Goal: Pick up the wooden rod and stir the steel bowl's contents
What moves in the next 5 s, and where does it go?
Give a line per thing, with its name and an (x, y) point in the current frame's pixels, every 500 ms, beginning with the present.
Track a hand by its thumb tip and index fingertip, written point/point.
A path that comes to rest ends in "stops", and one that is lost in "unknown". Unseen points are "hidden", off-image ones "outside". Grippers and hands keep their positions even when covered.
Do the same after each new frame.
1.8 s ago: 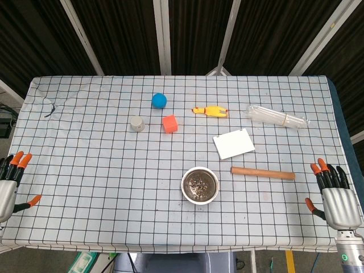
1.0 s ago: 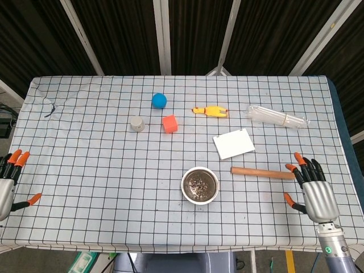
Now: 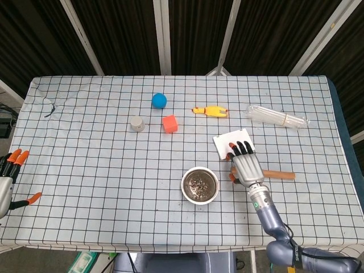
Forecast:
wooden rod: (263, 173) (263, 173) (263, 173) (263, 173) (264, 175) (266, 174) (266, 173) (264, 173) (258, 172) (251, 167) (237, 165)
right robot hand: (230, 175)/(227, 158) (231, 174)/(230, 162) (235, 173)/(235, 164) (238, 173)/(238, 165) (239, 173)/(240, 165) (241, 172)/(242, 164) (241, 171)/(243, 163) (240, 170)/(241, 163) (236, 168)/(238, 160) (236, 162)/(240, 152) (233, 160)/(237, 148)

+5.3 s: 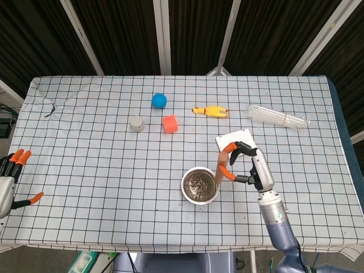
wooden rod: (221, 169) (206, 172) (201, 172) (200, 173) (201, 172) (204, 173) (206, 173) (206, 173) (208, 175) (209, 176) (223, 165)
right robot hand: (220, 165)/(224, 152) (207, 169)/(209, 157) (202, 168)/(205, 156) (200, 170)/(202, 158) (203, 170)/(204, 159) (207, 170)/(207, 159) (209, 170)/(209, 160) (210, 171)/(210, 160) (211, 172)/(212, 161) (212, 173)/(213, 162) (226, 165)/(226, 153)

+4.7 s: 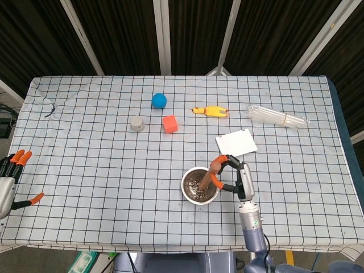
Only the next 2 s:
wooden rod: (209, 176) (232, 157) (265, 155) (285, 157) (260, 168)
right robot hand: (212, 174)/(213, 163) (235, 159)/(235, 146) (265, 156)/(265, 141) (285, 161)/(284, 141) (272, 184)/(266, 154)

